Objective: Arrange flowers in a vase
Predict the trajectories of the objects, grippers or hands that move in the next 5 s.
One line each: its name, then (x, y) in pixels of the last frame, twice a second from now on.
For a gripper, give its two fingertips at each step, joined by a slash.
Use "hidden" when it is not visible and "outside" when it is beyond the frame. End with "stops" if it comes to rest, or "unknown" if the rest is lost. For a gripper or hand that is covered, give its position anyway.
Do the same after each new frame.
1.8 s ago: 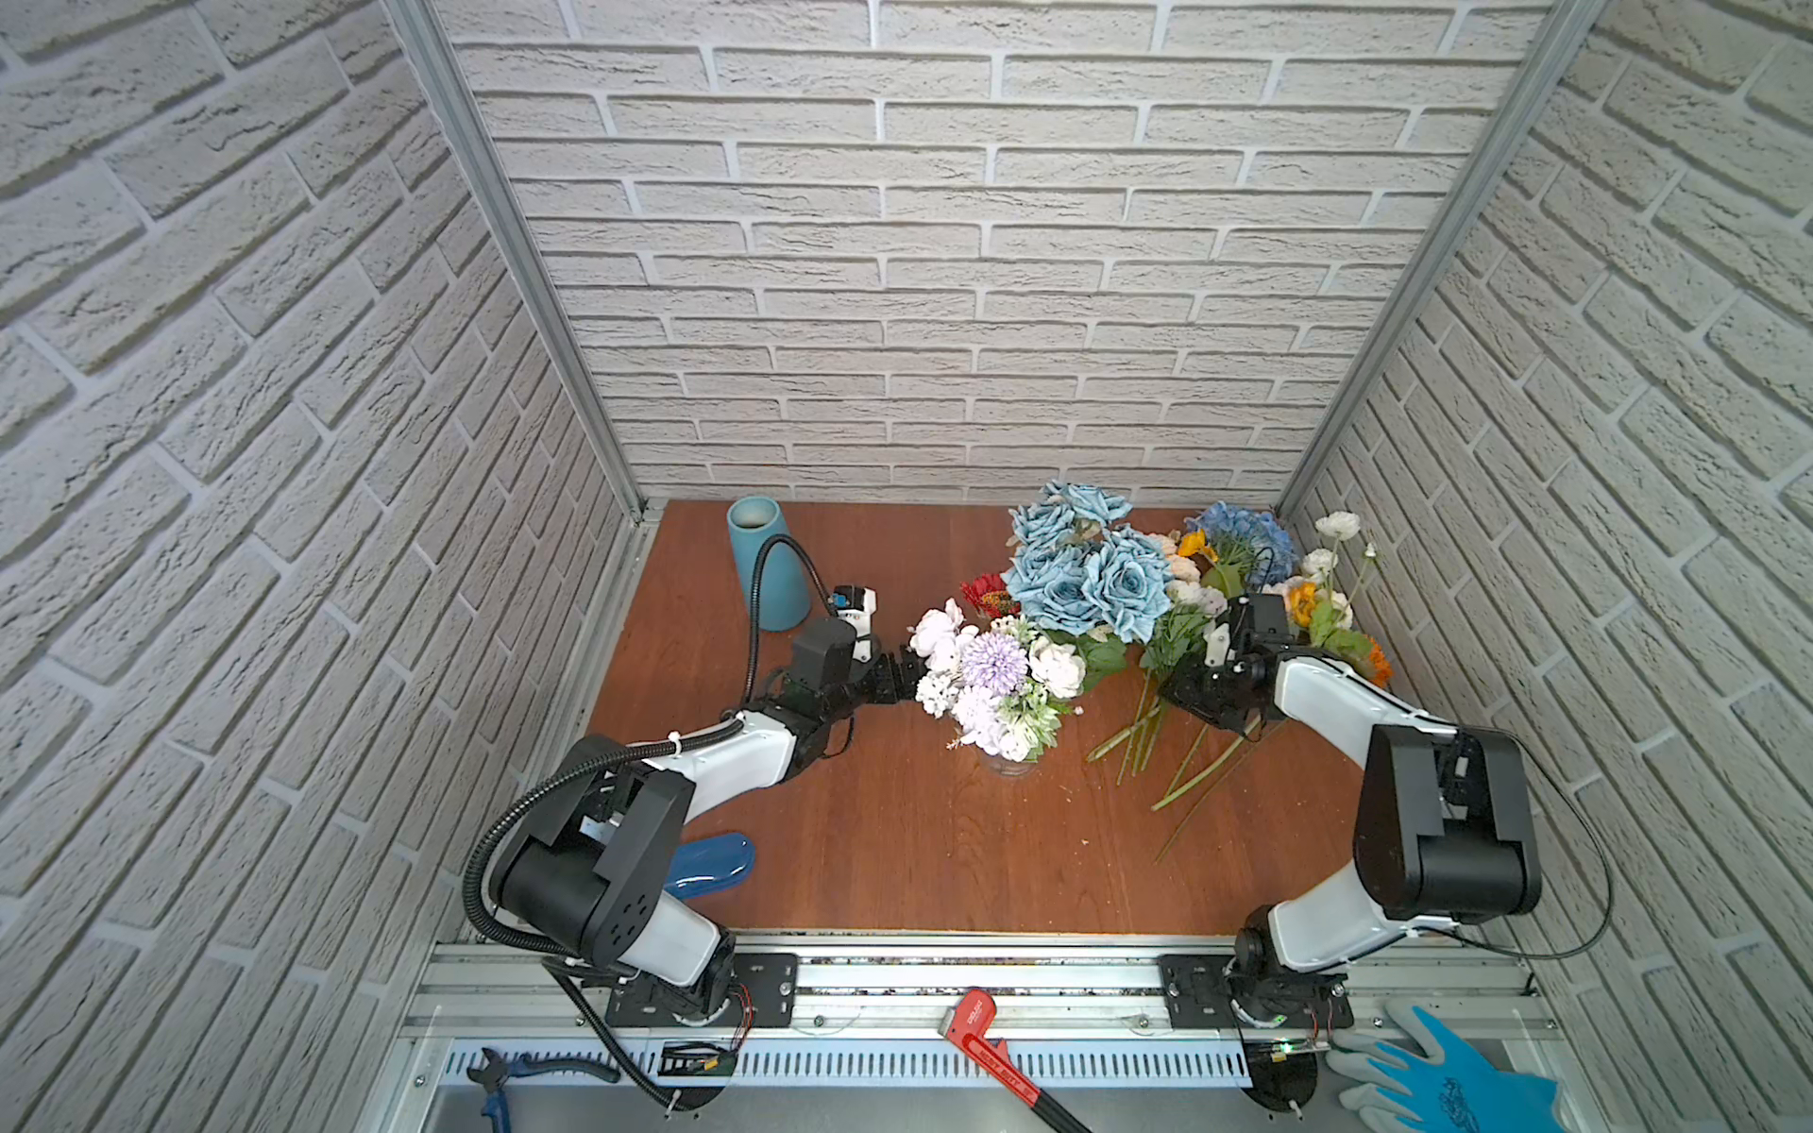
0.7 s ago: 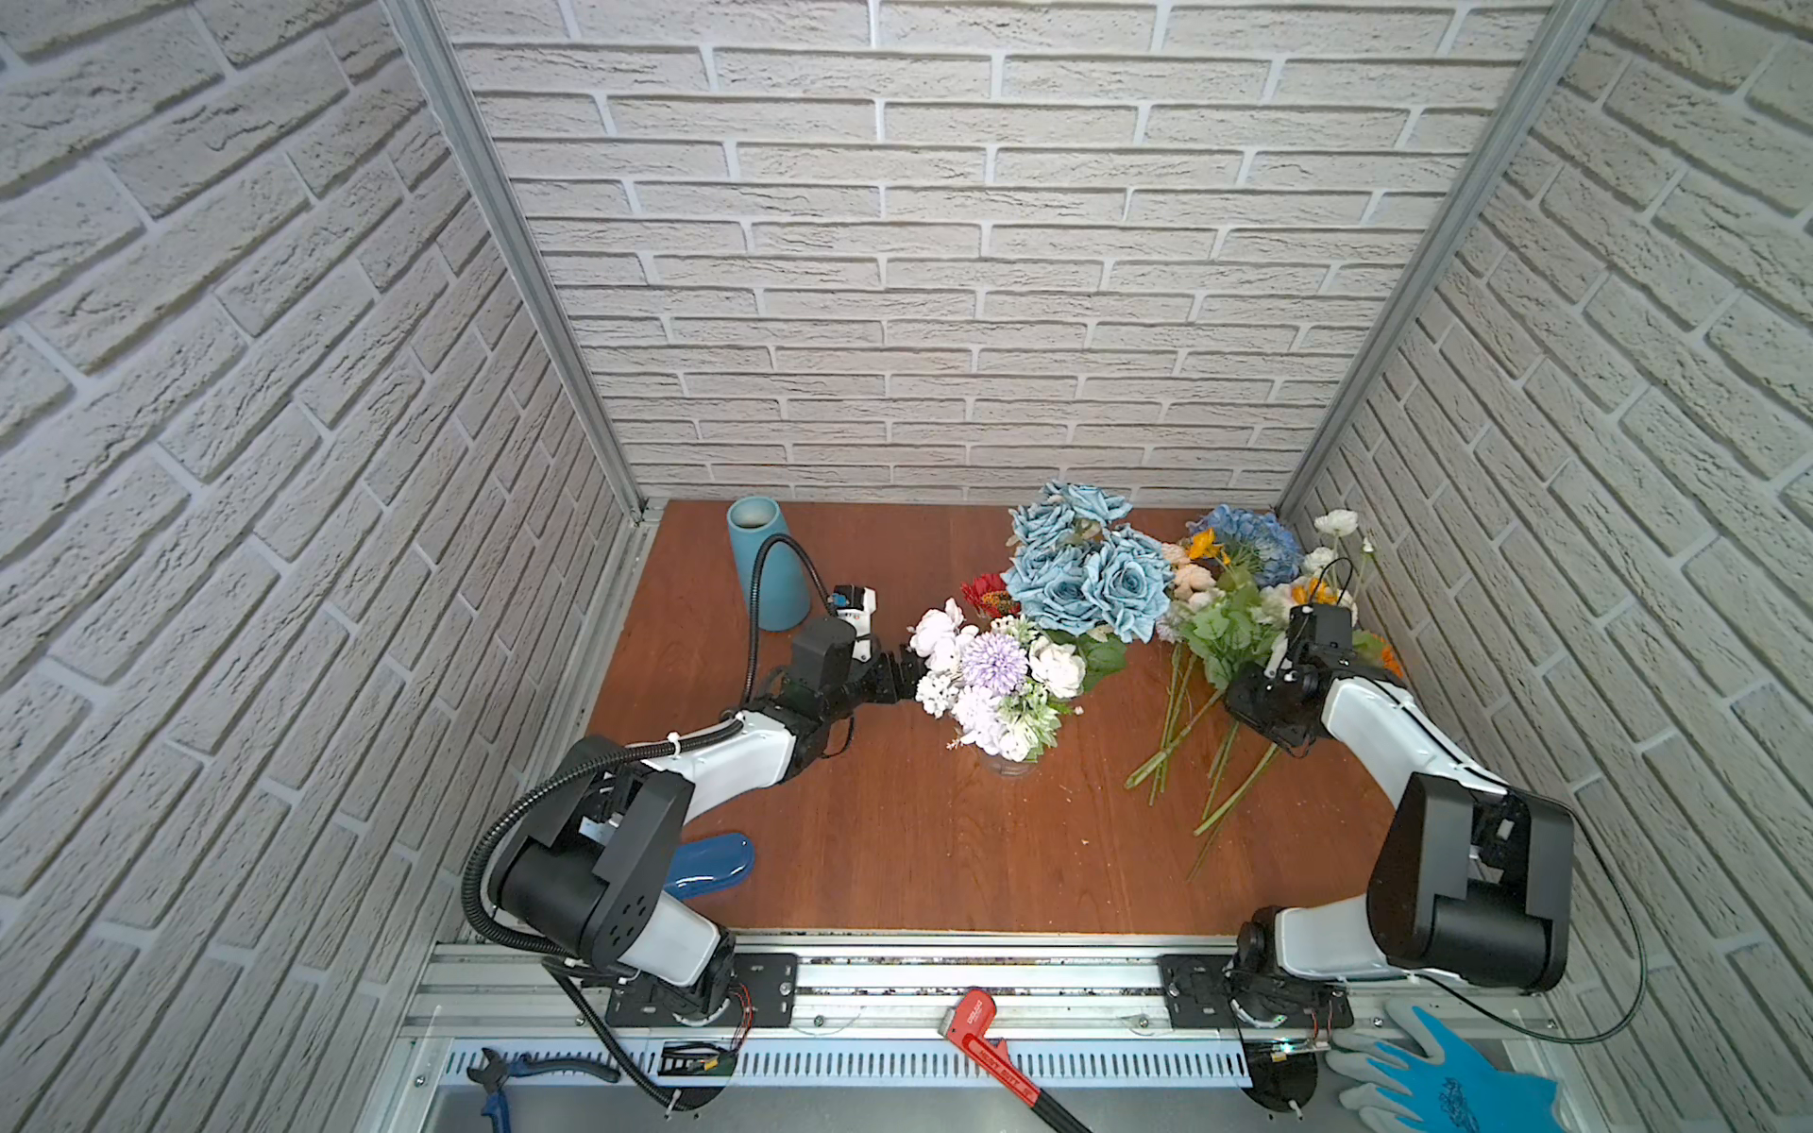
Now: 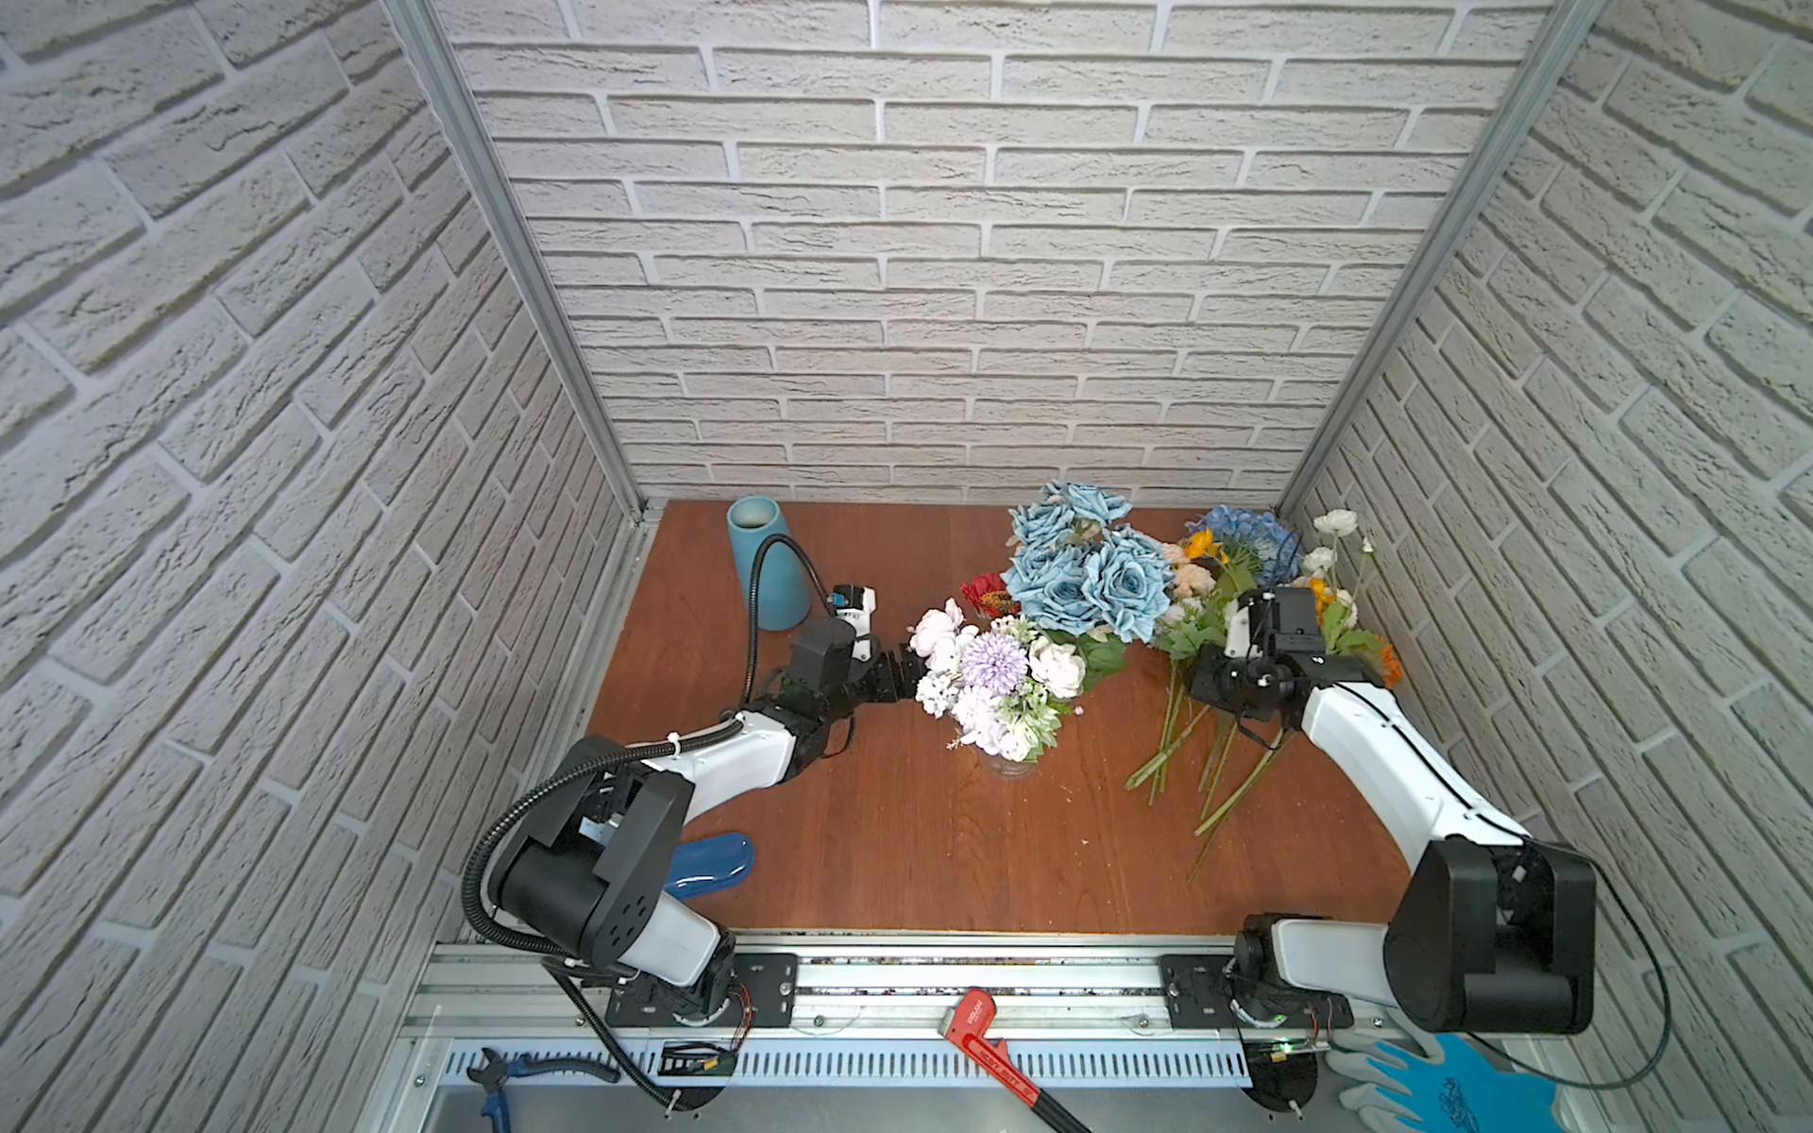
peach rose stem: (1184, 649) (1184, 649) (1184, 649) (1176, 643) (1163, 634) (1155, 617) (1162, 590) (1163, 638) (1161, 674) stops
robot's right gripper: (1184, 678)/(1208, 687) (1161, 671)/(1180, 677) (1164, 680)/(1183, 685) (1163, 686)/(1176, 689) (1141, 665)/(1145, 666) (1111, 618)/(1114, 620) (1153, 640)/(1156, 641) (1172, 679)/(1176, 681) (1175, 662)/(1199, 673) (1138, 704)/(1166, 712) (1137, 712)/(1159, 717)

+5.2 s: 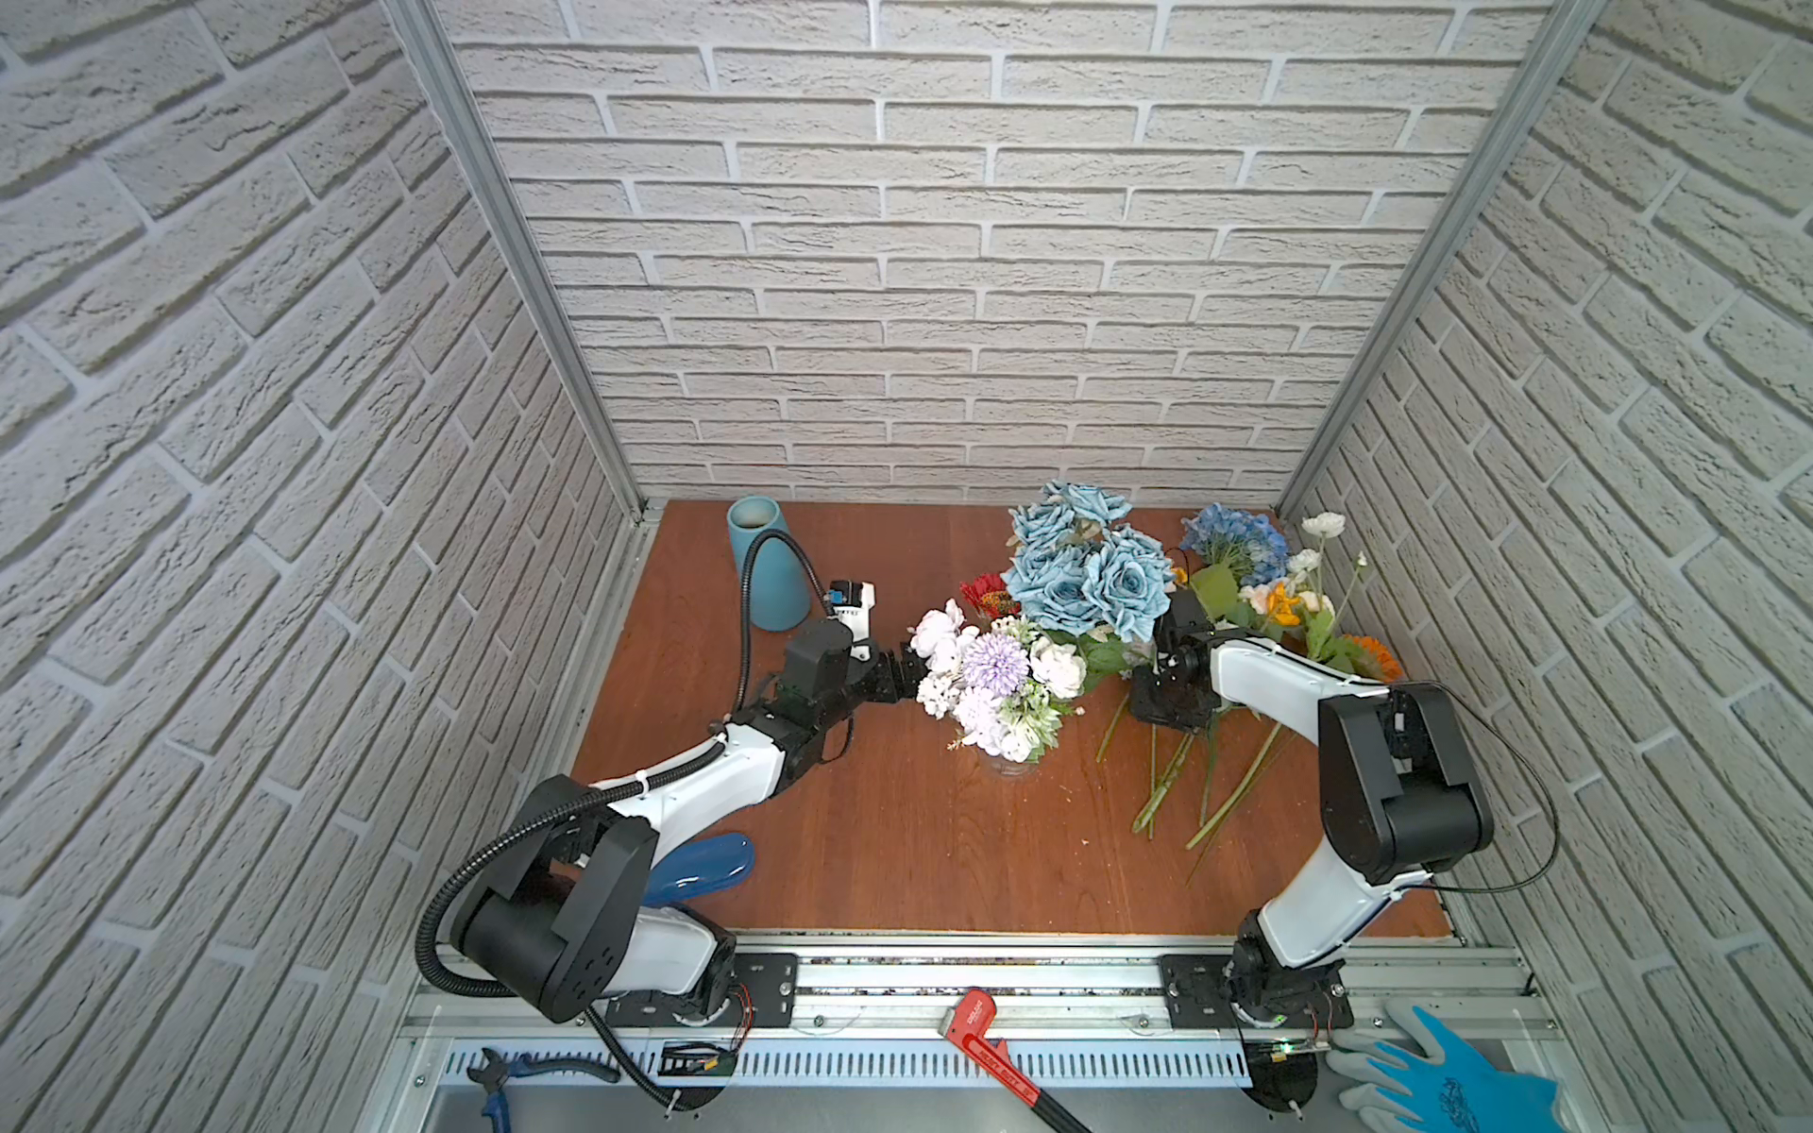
peach rose stem: (1161, 674) (1164, 645) (1176, 568) (1177, 549) (1178, 530) (1193, 590) (1194, 635) (1204, 654) (1207, 657) (1210, 657) (1240, 550)
purple pompom flower stem: hidden hidden (1153, 612) (1156, 613) (1159, 615) (1172, 655) (1205, 699) (1224, 725) stops
robot's left gripper: (873, 643)/(932, 646) (865, 636)/(926, 639) (851, 617)/(915, 621) (857, 625)/(920, 631) (860, 626)/(923, 632) (862, 629)/(926, 636) (865, 631)/(928, 638) (866, 629)/(929, 637) (866, 629)/(929, 636) (866, 630)/(929, 637) (847, 604)/(912, 610)
robot's right gripper: (1143, 713)/(1160, 717) (1138, 666)/(1142, 667) (1149, 599)/(1150, 600) (1163, 529)/(1164, 530) (1157, 568)/(1158, 569) (1173, 628)/(1174, 631) (1188, 672)/(1198, 680) (1200, 672)/(1215, 683) (1214, 704)/(1237, 718) (1207, 726)/(1211, 729) (1219, 618)/(1223, 620)

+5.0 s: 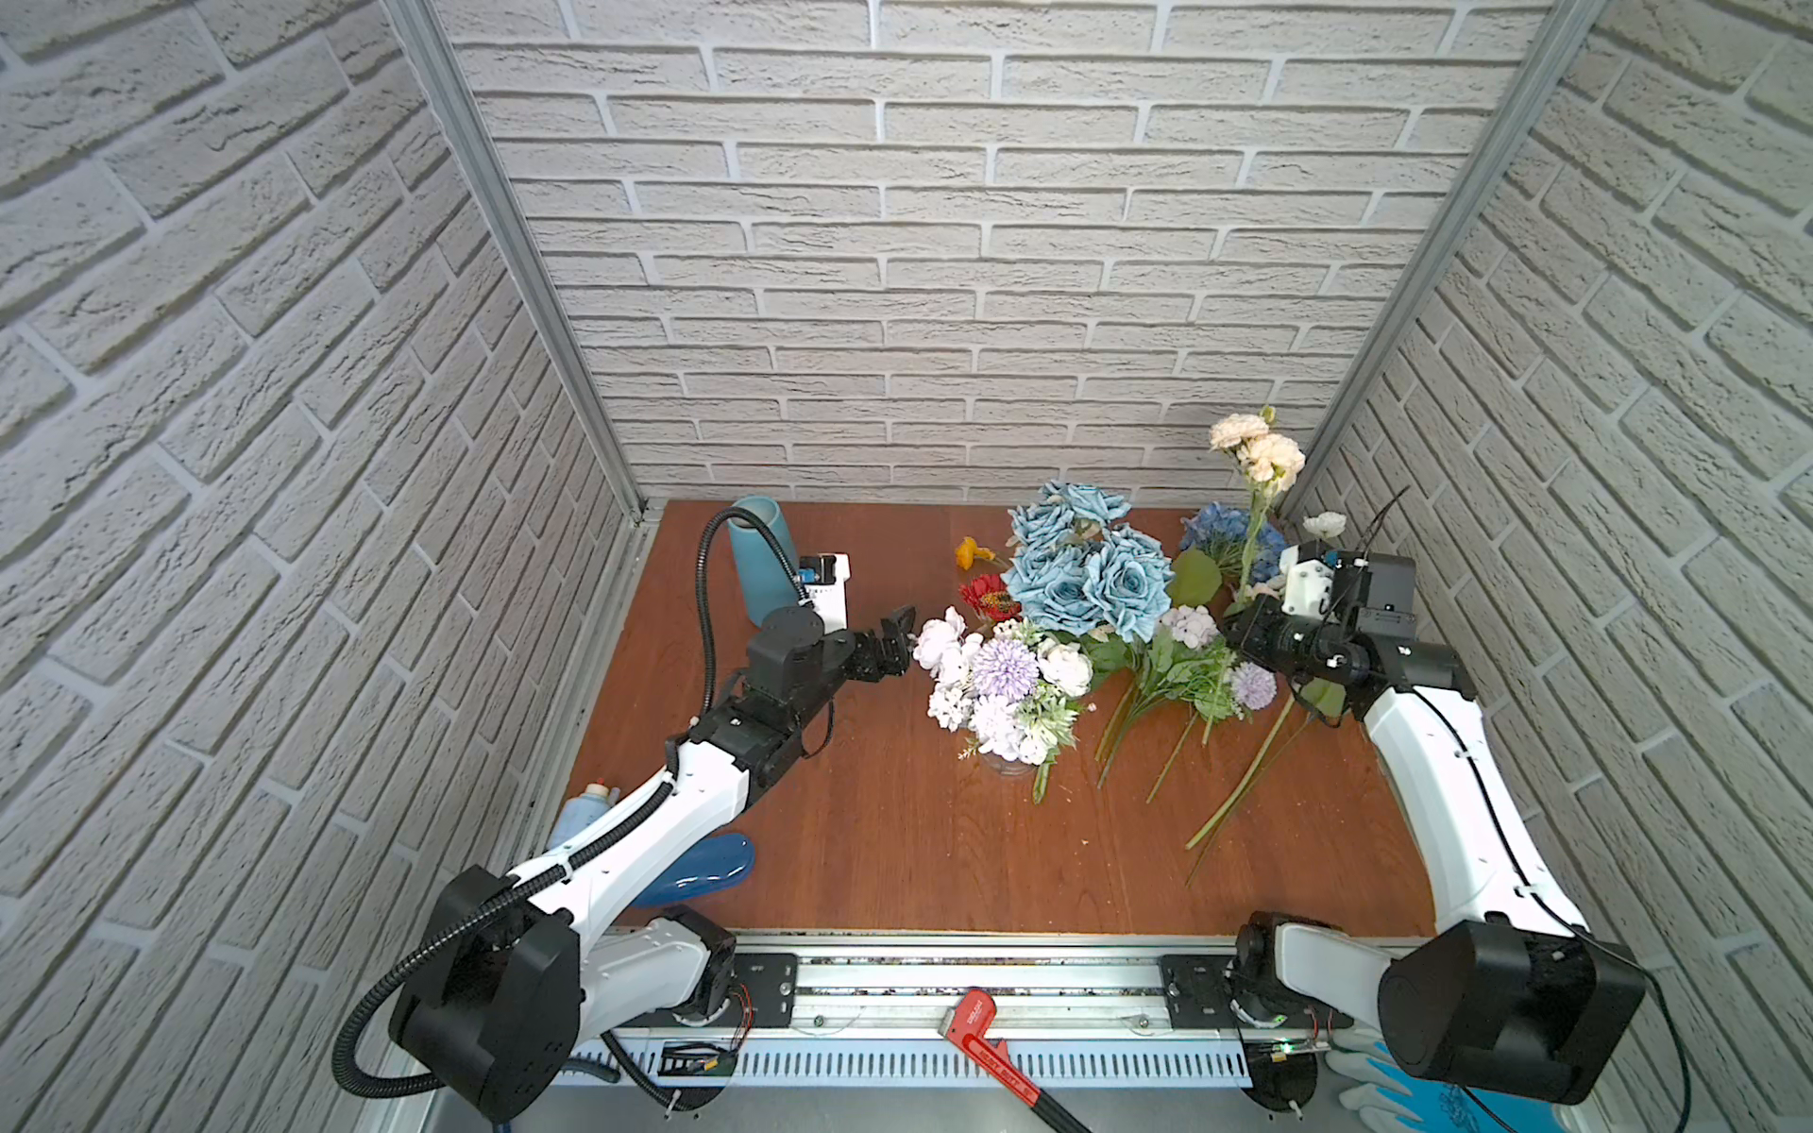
peach rose stem: (1244, 555) (1193, 486) (1201, 521) (1201, 519) (1206, 518) (1189, 524) (1173, 535) (1218, 612) (1181, 591) (1186, 618) (1197, 628)
robot's left gripper: (847, 605)/(913, 611) (848, 608)/(911, 611) (872, 634)/(932, 634) (898, 651)/(958, 656) (893, 664)/(953, 672) stops
robot's right gripper: (1220, 625)/(1224, 627) (1167, 591)/(1170, 592) (1123, 657)/(1126, 656) (1103, 625)/(1106, 622) (1098, 599)/(1100, 596) (1077, 606)/(1080, 603) (1074, 623)/(1078, 620) (1070, 645)/(1084, 633) (1069, 634)/(1073, 630) (1060, 668)/(1078, 652) (1080, 661)/(1104, 643)

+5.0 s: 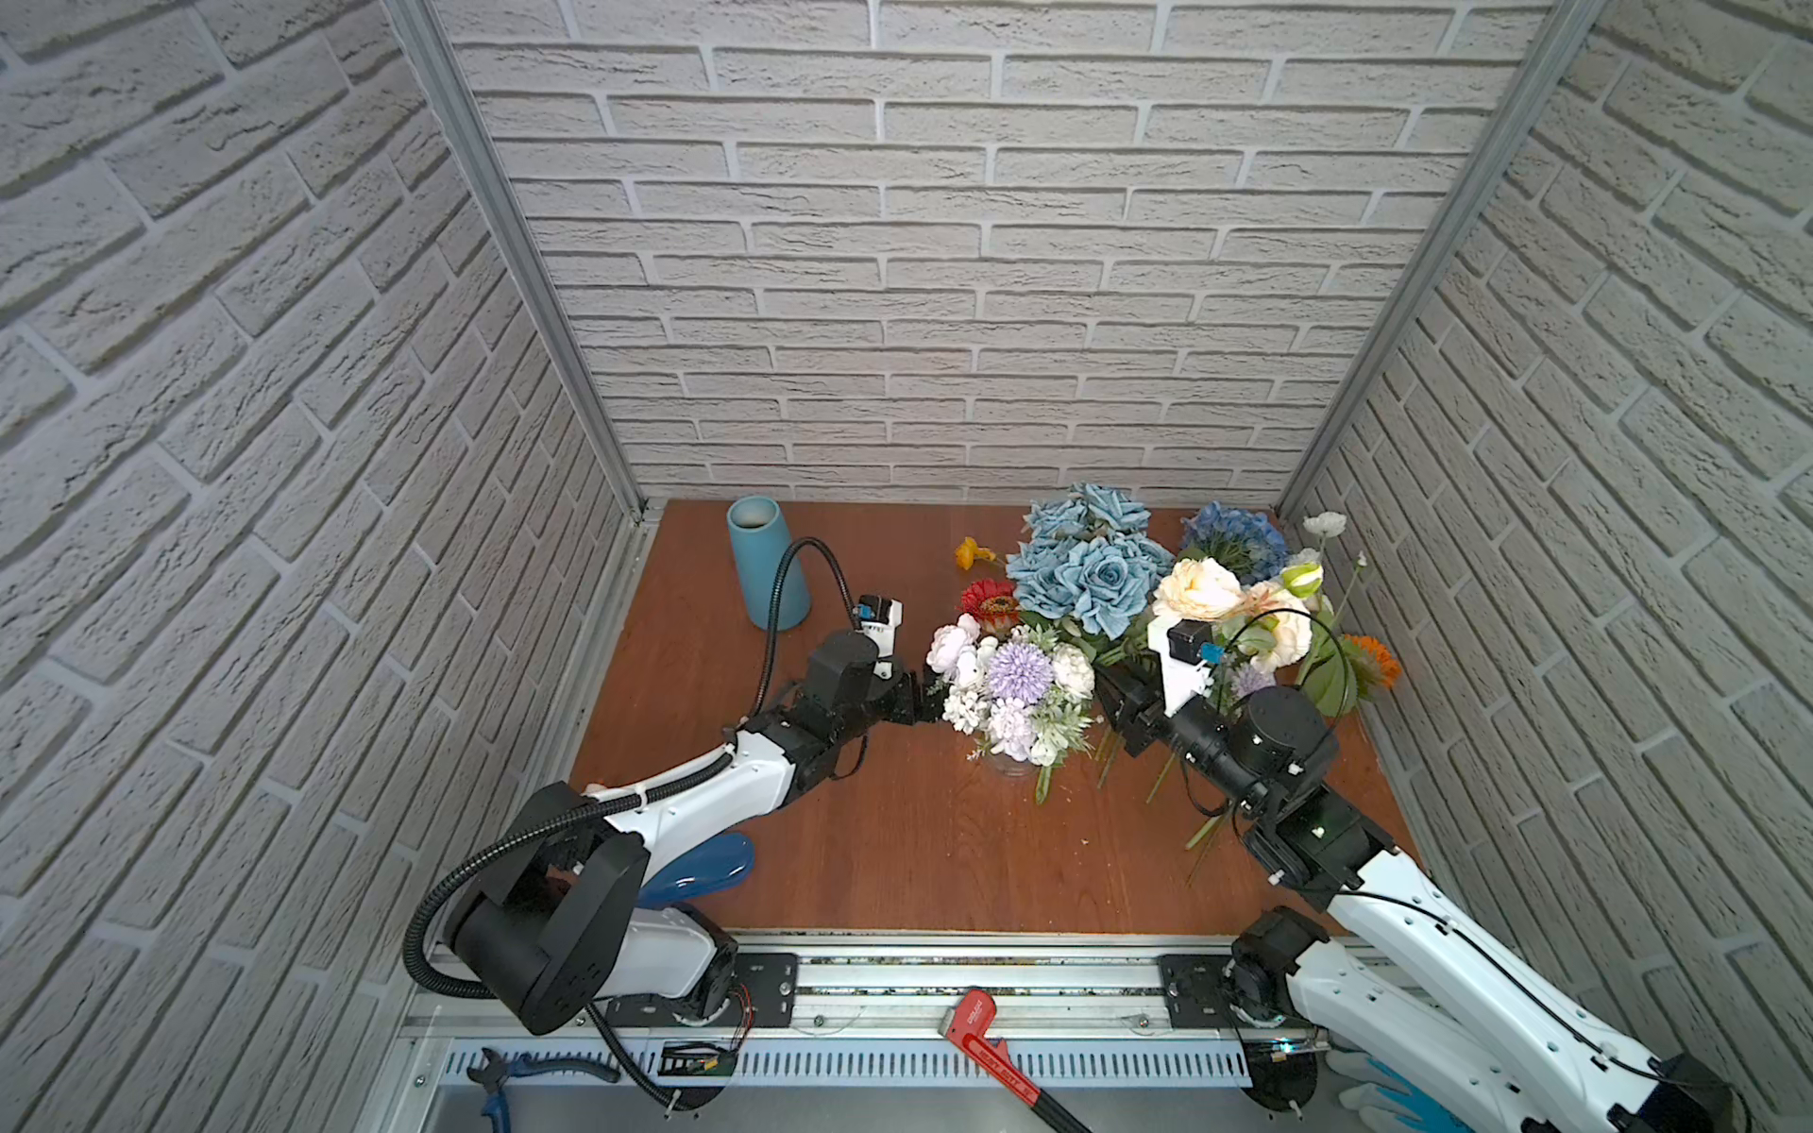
peach rose stem: (1198, 629) (1193, 623) (1144, 623) (1147, 629) (1149, 635) (1146, 631) (1140, 620) (1139, 604) (1096, 566) (1038, 520) (980, 473)
glass vase with mixed bouquet: (1042, 637) (1045, 637) (1042, 634) (1042, 634) (1042, 634) (1039, 632) (1032, 627) (1029, 617) (992, 581) (942, 536) (892, 490)
robot's left gripper: (891, 661)/(952, 670) (889, 657)/(950, 667) (889, 657)/(950, 667) (890, 658)/(951, 668) (883, 656)/(945, 664) (876, 651)/(937, 656) (874, 647)/(936, 651) (871, 651)/(932, 655) (838, 645)/(901, 645) (767, 648)/(833, 636) (758, 671)/(822, 654)
robot's right gripper: (1081, 661)/(1105, 643) (1101, 650)/(1106, 646) (1064, 663)/(1068, 659) (1073, 687)/(1100, 663) (1076, 745)/(1126, 694) (1038, 768)/(1084, 717) (996, 719)/(1042, 671) (987, 684)/(1030, 645) (984, 670)/(1016, 639) (929, 599)/(960, 568) (866, 541)/(896, 513)

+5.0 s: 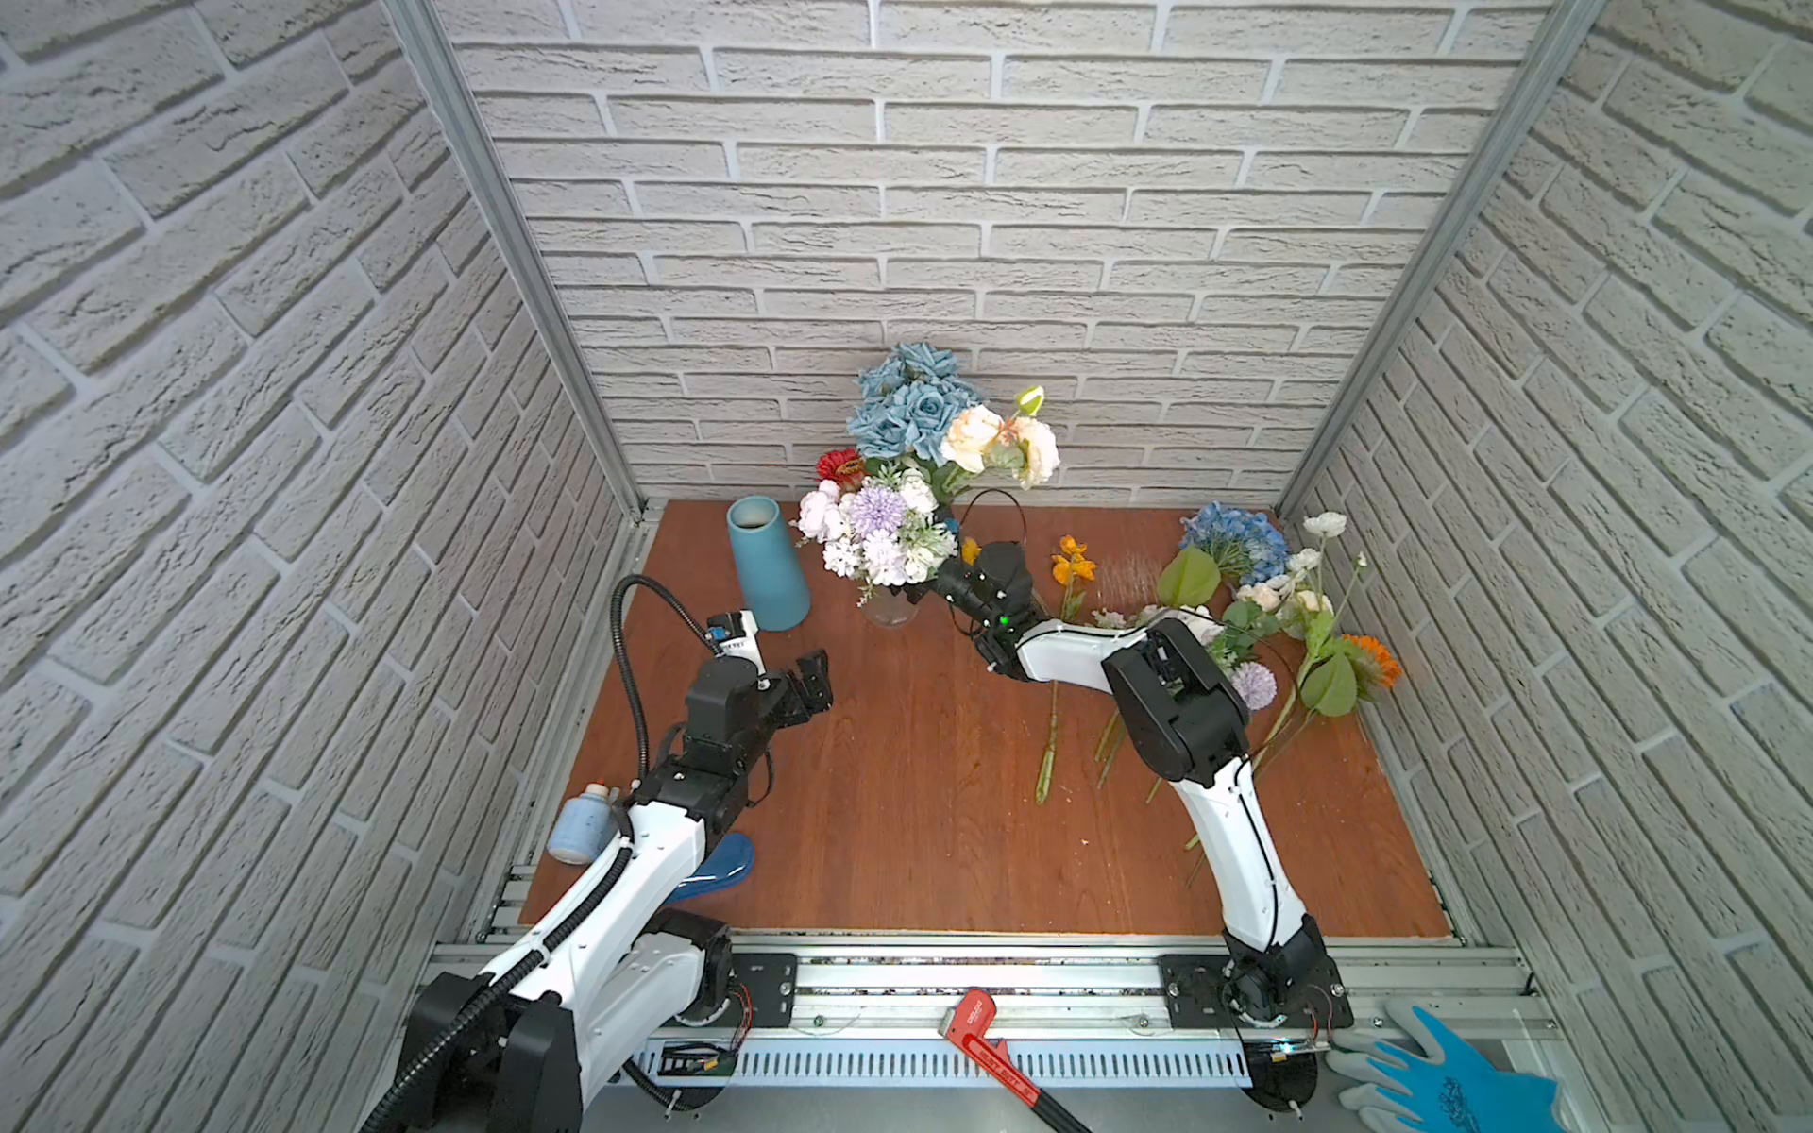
peach rose stem: (980, 473) (944, 452) (931, 452) stops
glass vase with mixed bouquet: (892, 490) (865, 468) stops
teal ceramic vase: (768, 564) (768, 564) (768, 564) (768, 564) (768, 564) (768, 564) (768, 564) (768, 564) (772, 561) (780, 579) (814, 611)
robot's left gripper: (758, 671)/(822, 654) (756, 676)/(820, 659) (758, 678)/(821, 661) (759, 678)/(822, 660) (722, 619)/(787, 596) (673, 540)/(743, 521) (718, 557)/(782, 557) (741, 536)/(802, 538) (744, 532)/(799, 533) (746, 549)/(803, 550) (775, 582)/(837, 589)
robot's right gripper: (866, 541)/(896, 513) (839, 520)/(868, 491) (831, 518)/(873, 477) (845, 536)/(887, 496) (894, 585)/(938, 547) (941, 595)/(989, 565) (1006, 598)/(1058, 586) (1043, 607)/(1105, 597) (1054, 616)/(1117, 607) (1058, 611)/(1122, 602) (1075, 611)/(1142, 604)

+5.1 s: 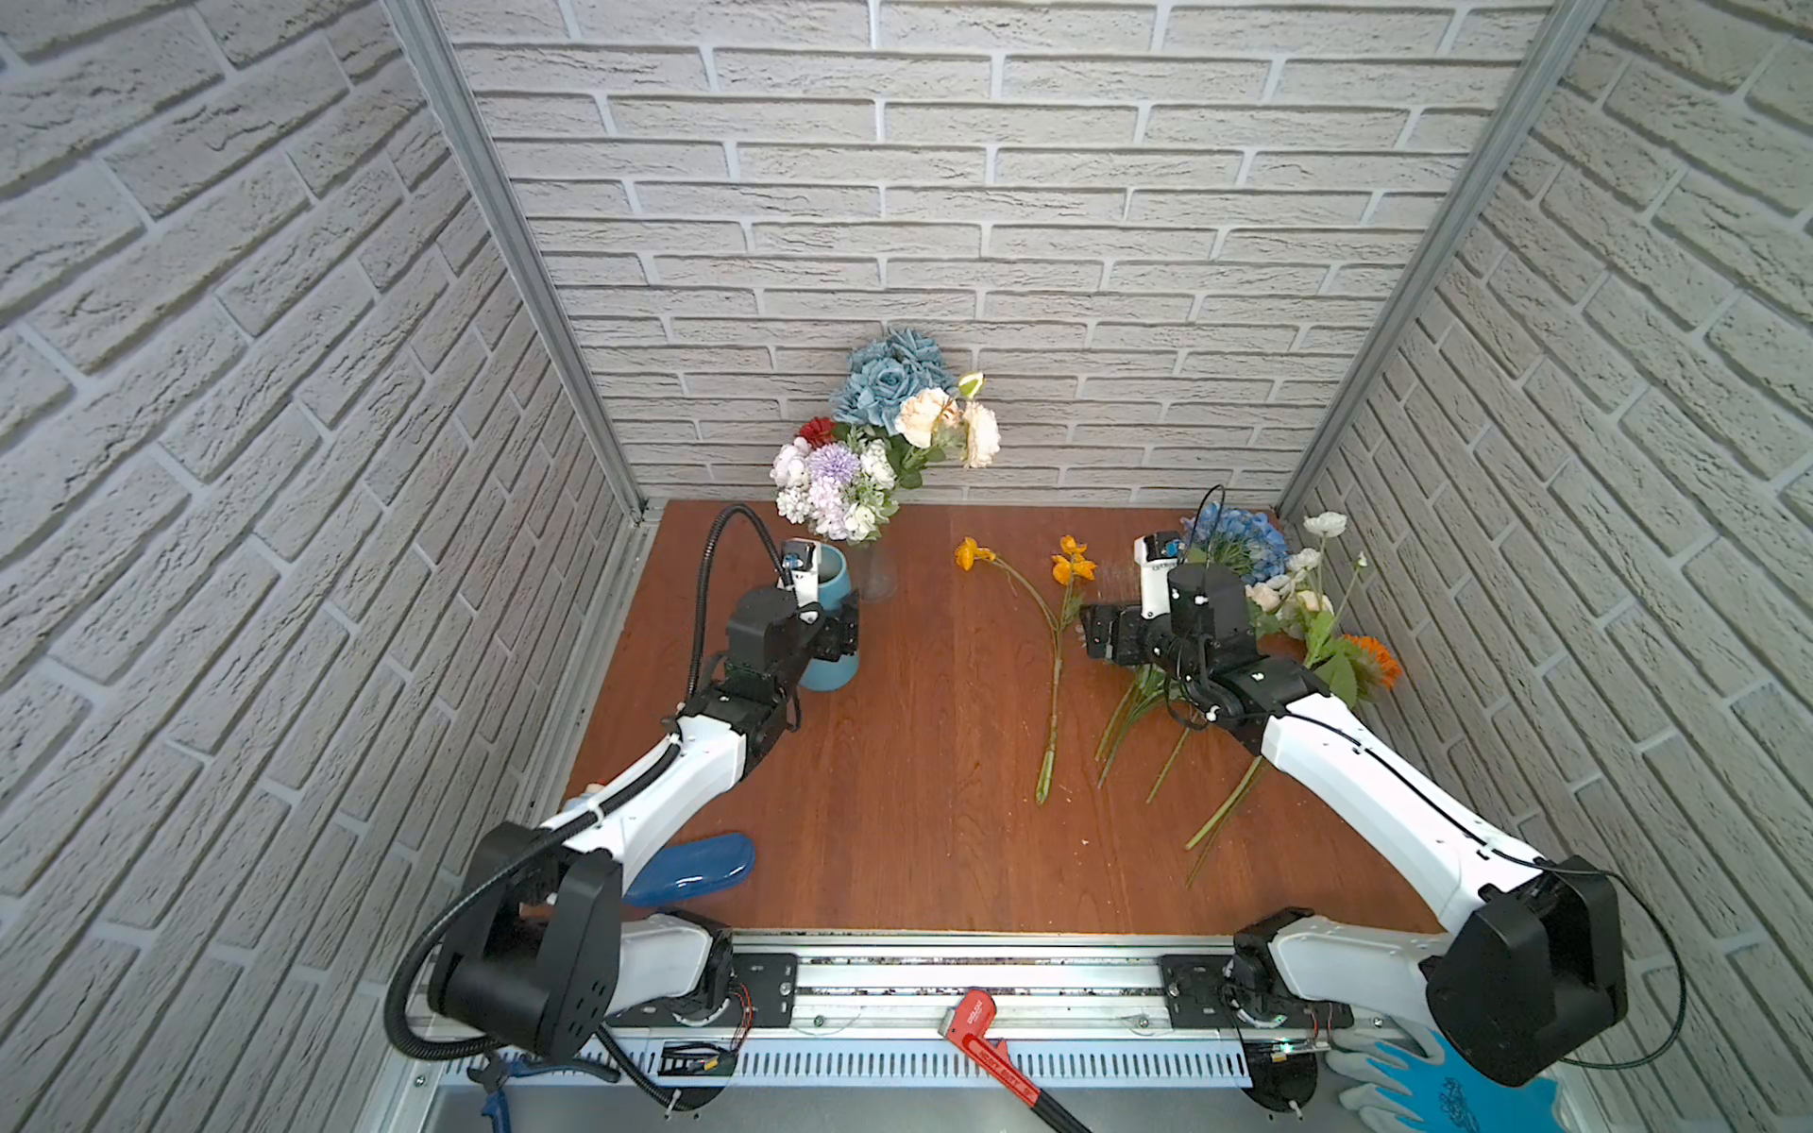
teal ceramic vase: (821, 617) (887, 652) (952, 676) stops
orange poppy stem: (1040, 646) (1040, 646) (1040, 646) (1040, 646) (1040, 646) (1042, 643) (1042, 636) (1065, 556) (1057, 487) (994, 465) (930, 444)
robot's left gripper: (789, 581)/(852, 591) (861, 617)/(924, 636) (932, 634)/(990, 662) (921, 607)/(992, 633) (864, 579)/(940, 593) (813, 596)/(885, 599) (815, 597)/(887, 599) (803, 609)/(873, 605) (791, 621)/(856, 609) stops
robot's right gripper: (1085, 609)/(1154, 605) (1159, 621)/(1232, 634) (1160, 631)/(1221, 642) (1071, 642)/(1112, 644) (1046, 656)/(1076, 658) (1042, 667)/(1067, 668) (1054, 663)/(1058, 664) (1077, 587)/(1082, 588) (1112, 519)/(1117, 518) (1026, 459)/(1030, 456) (936, 469)/(940, 464)

